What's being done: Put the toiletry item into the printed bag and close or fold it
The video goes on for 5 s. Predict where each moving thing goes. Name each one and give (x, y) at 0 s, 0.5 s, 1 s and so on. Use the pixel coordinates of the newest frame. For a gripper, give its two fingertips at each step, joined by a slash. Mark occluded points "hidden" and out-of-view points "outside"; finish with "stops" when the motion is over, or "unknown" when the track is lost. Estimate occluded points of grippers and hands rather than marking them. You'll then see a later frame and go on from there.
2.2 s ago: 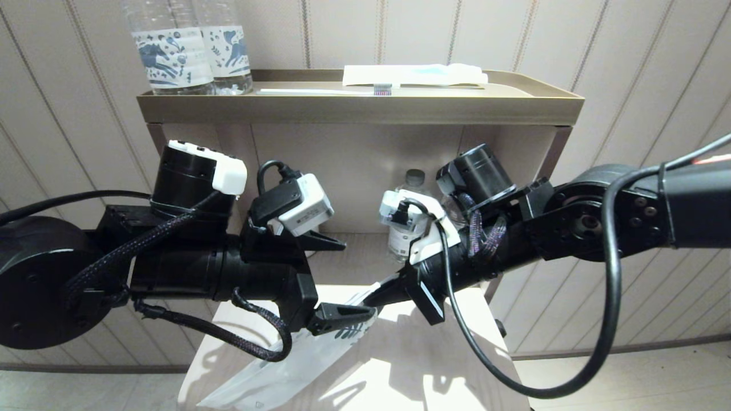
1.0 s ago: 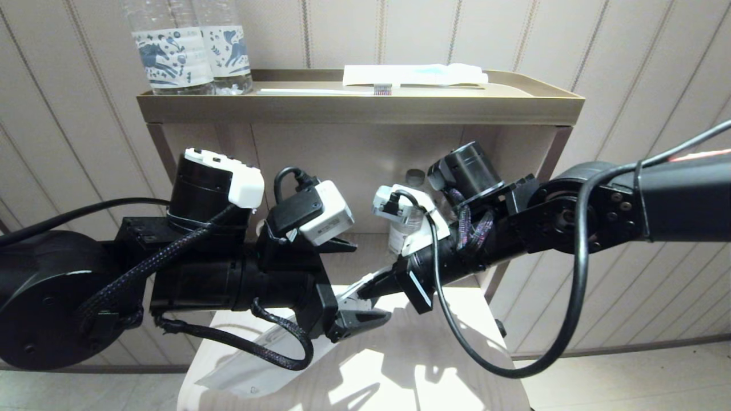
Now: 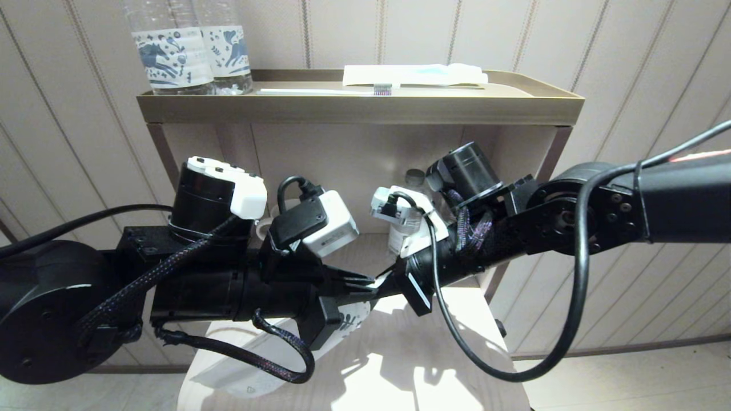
white bag with blue print: (288, 346) (287, 341) (294, 335) (311, 332) (322, 335) (330, 341) stops
robot's right gripper: (361, 293)/(362, 291) (365, 294)/(366, 292) (375, 297)/(375, 296) (383, 301)/(384, 299) (402, 309)/(402, 307) (414, 310)/(415, 308) (410, 304)/(411, 302) (403, 318)/(408, 291) (381, 317)/(393, 278) (367, 324)/(382, 282) (364, 323)/(379, 284)

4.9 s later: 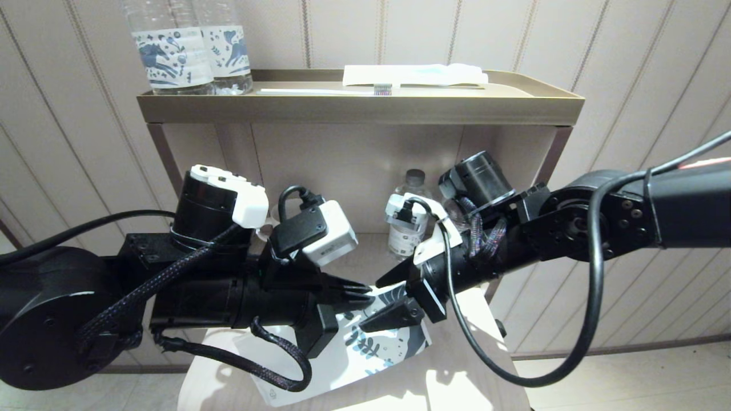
white bag with blue print: (332, 345) (332, 344) (323, 340) (324, 339) (328, 340) (336, 344) (342, 340) (345, 333) (347, 329) (350, 328) (360, 307)
robot's left gripper: (372, 297)/(373, 299) (372, 297)/(373, 299) (373, 300)/(375, 303) (357, 312)/(358, 315) (341, 315)/(342, 318) (318, 319)/(319, 321) (286, 334)/(287, 336) (258, 345)/(259, 347) (244, 347)/(245, 349) (239, 350)/(243, 362) (229, 325)/(247, 376)
robot's right gripper: (363, 325)/(379, 282) (367, 309)/(373, 293) (363, 304)/(364, 302) (364, 305)/(365, 303) (364, 302)/(365, 300) (365, 299)/(366, 298) (369, 292)/(370, 291) (371, 288)/(371, 286) (374, 285)/(375, 284) (374, 286)/(375, 284) (378, 276)/(379, 274)

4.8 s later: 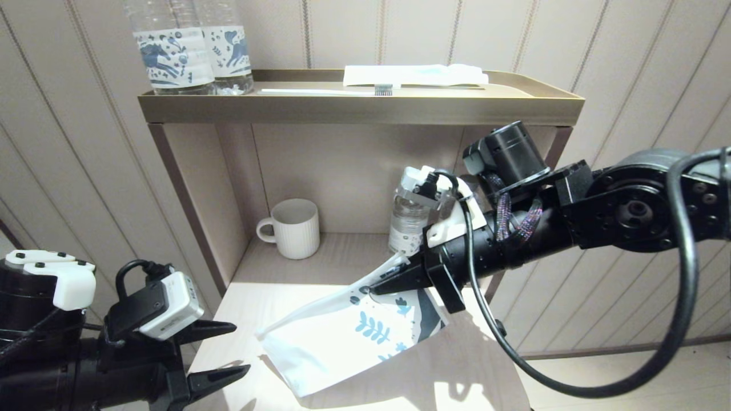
white bag with blue print: (353, 328) (371, 275) (383, 285) (393, 298) stops
robot's left gripper: (235, 331)/(249, 369) (215, 316)/(241, 377) (209, 316)/(239, 385) (210, 323)/(237, 385) (220, 356)/(220, 358) (204, 355)/(204, 357) (29, 376)/(31, 377) outside outside outside outside
robot's right gripper: (375, 286)/(375, 284) (388, 249)/(389, 248) (392, 234)/(399, 224) (396, 243)/(406, 227) (413, 268)/(414, 267) (455, 309)/(455, 307) (584, 337)/(584, 335) (707, 403)/(708, 402) outside outside outside

